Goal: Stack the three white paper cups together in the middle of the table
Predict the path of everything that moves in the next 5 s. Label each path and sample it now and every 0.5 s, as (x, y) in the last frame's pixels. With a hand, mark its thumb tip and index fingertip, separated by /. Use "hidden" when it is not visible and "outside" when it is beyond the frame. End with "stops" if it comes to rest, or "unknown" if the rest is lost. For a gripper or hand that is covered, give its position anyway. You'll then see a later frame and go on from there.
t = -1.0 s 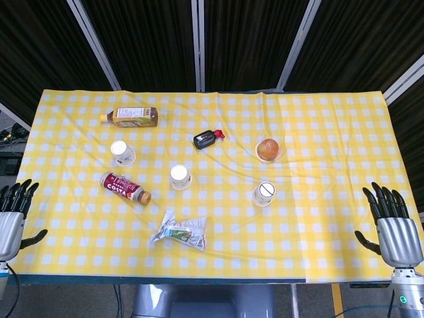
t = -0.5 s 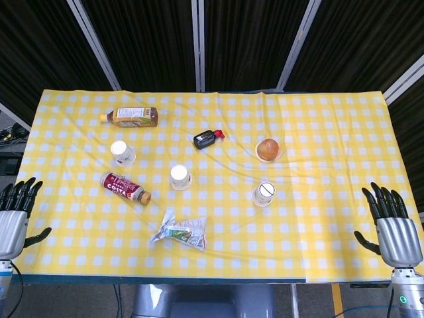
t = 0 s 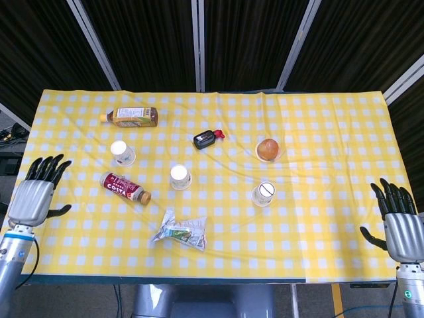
white paper cup: (123, 153) (123, 153) (123, 153) (123, 153) (130, 154) (149, 157) (169, 167) (176, 171) (179, 174) stops
left robot hand: (70, 206)/(71, 162) (92, 168)/(99, 140) (105, 160)/(111, 129) (115, 160)/(121, 134) (123, 160)/(129, 142) (140, 164)/(147, 144) (159, 173)/(169, 154) (164, 175)/(175, 155) (157, 176)/(170, 143) (114, 195)/(120, 152) (75, 212)/(72, 165)
right robot hand: (361, 228)/(371, 184) (365, 226)/(377, 182) (369, 223)/(382, 180) (369, 224)/(382, 181) (369, 224)/(383, 180) (369, 224)/(383, 180) (371, 224)/(387, 180) (371, 225)/(387, 180) (370, 225)/(386, 181) (356, 220)/(367, 176) (315, 214)/(316, 172)

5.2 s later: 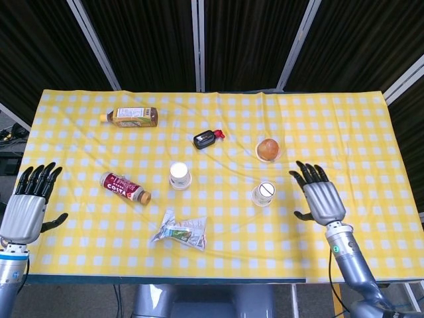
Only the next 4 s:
white paper cup with black line: (263, 194) (263, 194) (263, 194) (243, 187) (217, 179) (194, 174) (183, 171) (180, 172) (179, 174)
right robot hand: (295, 213)/(290, 172) (268, 211)/(261, 178) (268, 203)/(263, 180) (250, 195)/(245, 175) (225, 187)/(218, 167) (202, 181)/(195, 162) (191, 177)/(185, 158) (189, 176)/(179, 146) (218, 182)/(208, 143)

